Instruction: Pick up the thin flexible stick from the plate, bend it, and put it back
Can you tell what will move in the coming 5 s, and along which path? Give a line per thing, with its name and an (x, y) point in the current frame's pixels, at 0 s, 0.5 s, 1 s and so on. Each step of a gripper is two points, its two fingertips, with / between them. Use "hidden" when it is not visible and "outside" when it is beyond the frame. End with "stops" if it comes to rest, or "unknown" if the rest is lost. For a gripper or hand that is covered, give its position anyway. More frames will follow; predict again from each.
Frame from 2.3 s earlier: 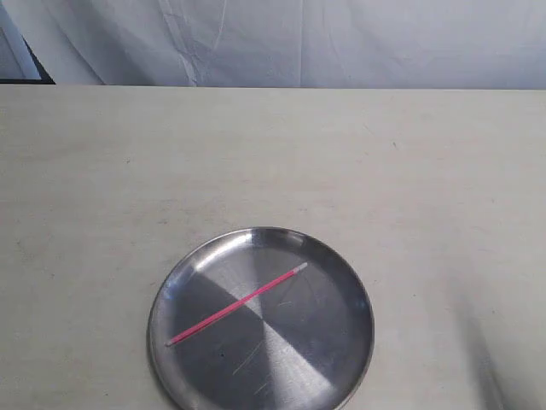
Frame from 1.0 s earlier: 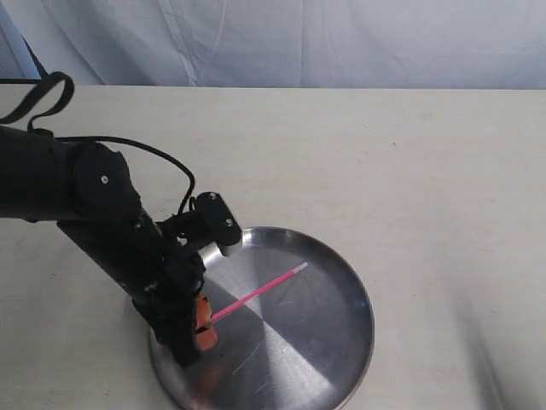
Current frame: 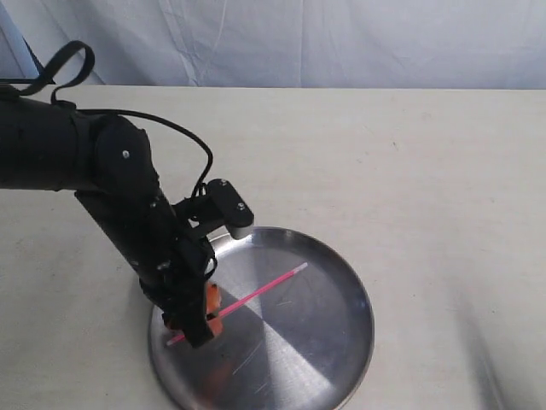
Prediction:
thin pink flexible stick: (237, 304) (237, 304) (236, 299) (242, 272) (282, 247) (314, 228) (316, 227) (316, 232) (318, 233) (328, 230) (333, 228)
robot's left gripper: (202, 301)/(216, 337) (192, 312)/(209, 347) (200, 324)/(201, 327) (205, 295)/(207, 298) (254, 272)/(255, 275) (260, 271)/(262, 274) (262, 270)/(264, 273) (262, 274)/(263, 277) (264, 277)/(266, 280) (280, 274)/(282, 277) (284, 276)/(285, 279)
robot's right gripper: outside outside outside outside outside outside outside outside outside (534, 178)/(530, 197) (397, 160)/(415, 196)

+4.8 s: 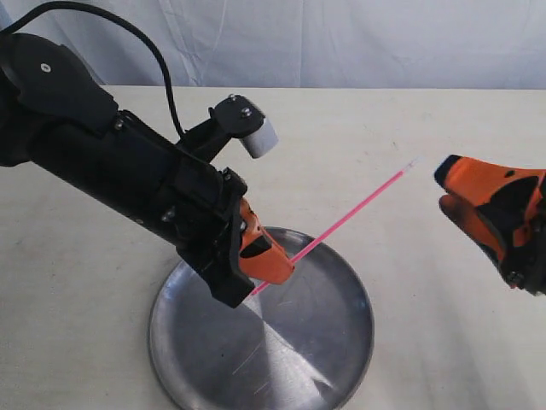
thin pink flexible stick: (333, 228) (333, 228) (330, 229) (326, 227) (325, 214) (332, 214) (343, 214) (344, 208) (342, 203) (325, 205) (320, 211)
robot's left gripper: (283, 275)/(285, 278) (284, 276)/(286, 279) (284, 277)/(286, 280) (277, 266)/(294, 303) (284, 282)/(286, 285) (297, 280)/(298, 283) (325, 274)/(324, 277) (341, 239)/(341, 243) (336, 189)/(337, 191) (320, 181)/(321, 184) (314, 188)/(315, 190)
robot's right gripper: (443, 167)/(456, 204) (374, 159)/(394, 192) (369, 164)/(370, 165) (365, 159)/(366, 160) (360, 150)/(360, 151) (362, 148)/(363, 149) (368, 154)/(368, 155) (343, 182)/(345, 182) (336, 202)/(338, 202) (325, 218)/(327, 217) (323, 228)/(324, 227)

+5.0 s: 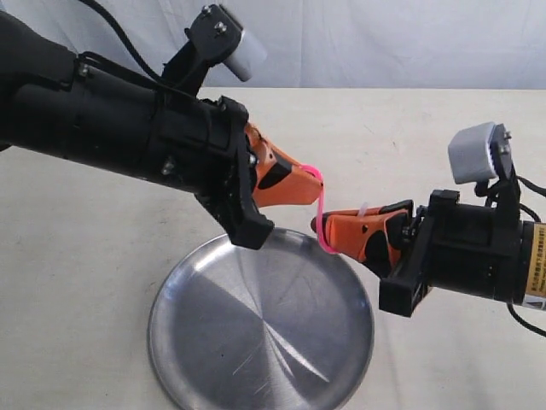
thin pink flexible stick: (320, 212) (301, 237) (295, 250) (294, 255) (297, 258) (300, 261) (301, 267) (299, 275) (287, 267) (262, 256) (288, 282)
robot's left gripper: (314, 189)/(315, 190) (300, 217)/(301, 218) (293, 238)/(294, 240) (291, 242)/(292, 244) (295, 252)/(297, 253) (296, 253)/(297, 254) (300, 246)/(302, 246) (293, 262)/(294, 262) (257, 237)/(258, 237) (197, 232)/(198, 232) (136, 179)/(136, 178)
robot's right gripper: (321, 230)/(322, 229) (300, 253)/(302, 251) (291, 270)/(292, 268) (292, 271)/(293, 269) (298, 276)/(298, 273) (302, 279)/(302, 276) (304, 273)/(304, 270) (307, 282)/(306, 280) (287, 300)/(287, 298) (258, 270)/(259, 268) (298, 296)/(299, 294)

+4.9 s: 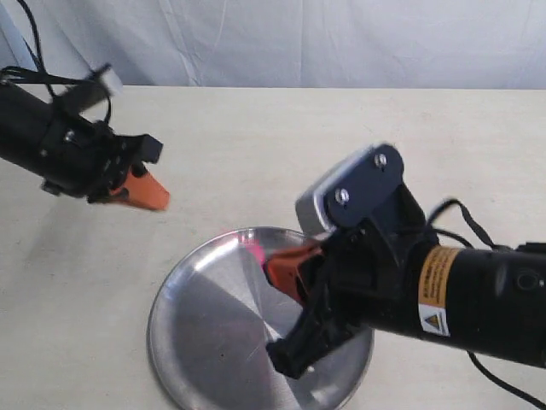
thin pink flexible stick: (286, 275) (295, 302) (280, 314) (262, 325) (254, 331) stops
robot's left gripper: (164, 206)/(165, 206) (129, 183)/(130, 183) (87, 179)/(108, 177) (86, 184)/(108, 182) (64, 144)/(64, 144) outside outside stops
robot's right gripper: (274, 269)/(275, 267) (297, 296)/(299, 295) (269, 306)/(271, 305) (252, 317)/(290, 300) (285, 260)/(285, 260) (323, 245)/(323, 245) (366, 202)/(367, 202) outside outside outside outside

